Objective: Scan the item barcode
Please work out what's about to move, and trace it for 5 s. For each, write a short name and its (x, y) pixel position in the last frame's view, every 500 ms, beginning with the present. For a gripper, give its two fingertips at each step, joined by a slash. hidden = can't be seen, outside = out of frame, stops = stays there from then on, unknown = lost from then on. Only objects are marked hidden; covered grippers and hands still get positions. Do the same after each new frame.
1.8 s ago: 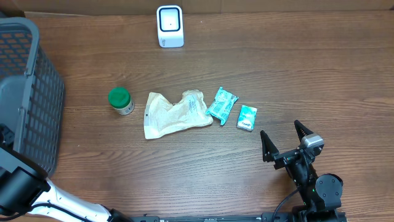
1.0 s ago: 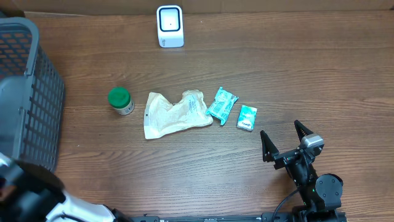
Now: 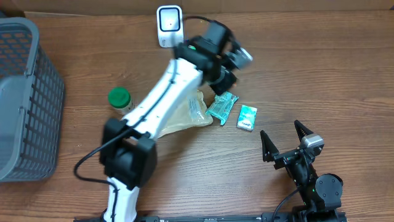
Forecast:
robot's left gripper: (229, 84)/(229, 84) (241, 93)/(249, 107) (213, 71)/(232, 90) (106, 49)/(137, 49) (71, 57)/(102, 49) stops
robot's right gripper: (264, 132)/(294, 122) (264, 132)/(294, 122) (264, 132)/(294, 122) (264, 132)/(294, 122) (264, 132)/(294, 122) (264, 132)/(294, 122) (263, 132)/(293, 121) (261, 133)/(291, 120) (258, 108)/(287, 103) (247, 105)/(264, 106) (254, 118)/(263, 121)

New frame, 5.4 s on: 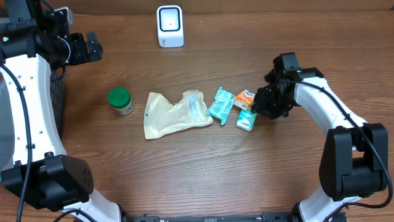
orange tissue pack: (246, 99) hidden hidden (243, 101) (243, 104) (243, 104) (243, 104) (241, 102) (238, 100) stops
small teal tissue pack: (247, 119) (246, 119) (246, 120) hidden (261, 109) (259, 106) (258, 105) (256, 104) (252, 106) (245, 88) (229, 62)
robot's right gripper: (253, 111)/(260, 113) (230, 113)/(234, 114) (230, 117)/(235, 118) (248, 132)/(253, 133) (271, 114)/(278, 117) (271, 105)/(276, 107) (261, 108)/(266, 111) (258, 112)/(259, 112) (254, 117)/(254, 117) (249, 93)/(249, 93) (226, 92)/(226, 92)

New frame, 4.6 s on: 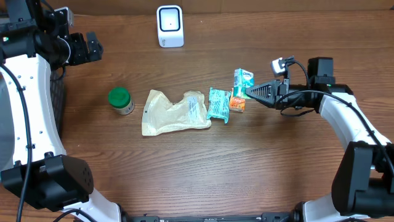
small teal tissue pack: (244, 83) (225, 57) (206, 31) hidden (172, 18) (213, 30) (255, 43) (297, 55) (298, 92) (306, 96) (308, 99)
robot's right gripper: (246, 93)/(246, 93) (223, 90)/(223, 90) (211, 36)/(211, 36) (181, 13)/(181, 13) (180, 21)/(180, 21) (181, 22)/(181, 22) (219, 10)/(219, 10) (303, 58)/(303, 58) (303, 96)/(303, 96) (309, 99)/(310, 100) (305, 83)/(316, 90)

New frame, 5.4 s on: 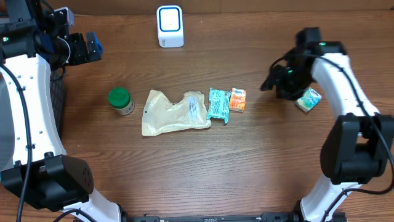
orange tissue pack: (238, 100) (238, 100) (241, 101) (250, 101) (255, 101) (251, 105) (247, 113) (246, 116) (245, 115) (241, 109) (243, 95)
robot's right gripper: (262, 90)/(276, 96) (241, 101)/(249, 104) (244, 107)/(248, 109) (263, 105)/(267, 106) (266, 80)/(266, 80) (261, 91)/(261, 91) (239, 106)/(239, 106) (260, 113)/(260, 113) (255, 115)/(258, 116) (250, 109)/(254, 110) (250, 92)/(254, 92)

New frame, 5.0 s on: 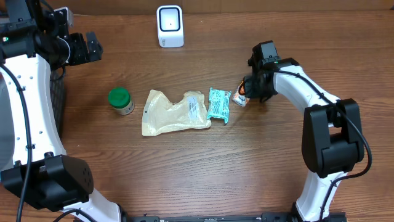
orange tissue pack: (243, 95) (243, 95) (243, 95) (233, 87) (221, 76) hidden hidden hidden hidden (287, 69) (291, 81)
robot's right gripper: (250, 92)/(254, 92) (259, 91)/(264, 92) (241, 107)/(247, 109) (244, 107)/(244, 107) (226, 86)/(225, 86) (219, 87)/(219, 87) (182, 6)/(182, 6) (181, 22)/(181, 22) (224, 26)/(224, 26) (291, 93)/(291, 93) (289, 96)/(303, 104)

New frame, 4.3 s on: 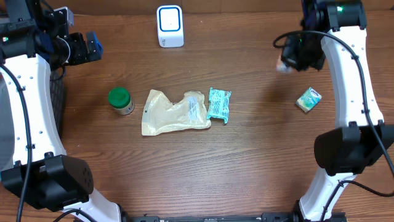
orange tissue pack: (285, 64) (289, 76) (294, 89) hidden (298, 92) (299, 92) hidden hidden hidden hidden (296, 94)
teal wipes packet: (219, 105) (219, 105) (219, 105) (219, 105) (219, 106) (224, 105) (232, 100) (233, 100) (235, 101) stops
robot's right gripper: (290, 69)/(290, 69) (293, 96)/(305, 103) (269, 79)/(285, 88) (197, 94)/(206, 96) (201, 104)/(208, 106) (212, 107)/(219, 109) (231, 87)/(232, 87) (225, 94)/(225, 94) (218, 94)/(228, 95) (238, 80)/(248, 82) (255, 90)/(270, 95)

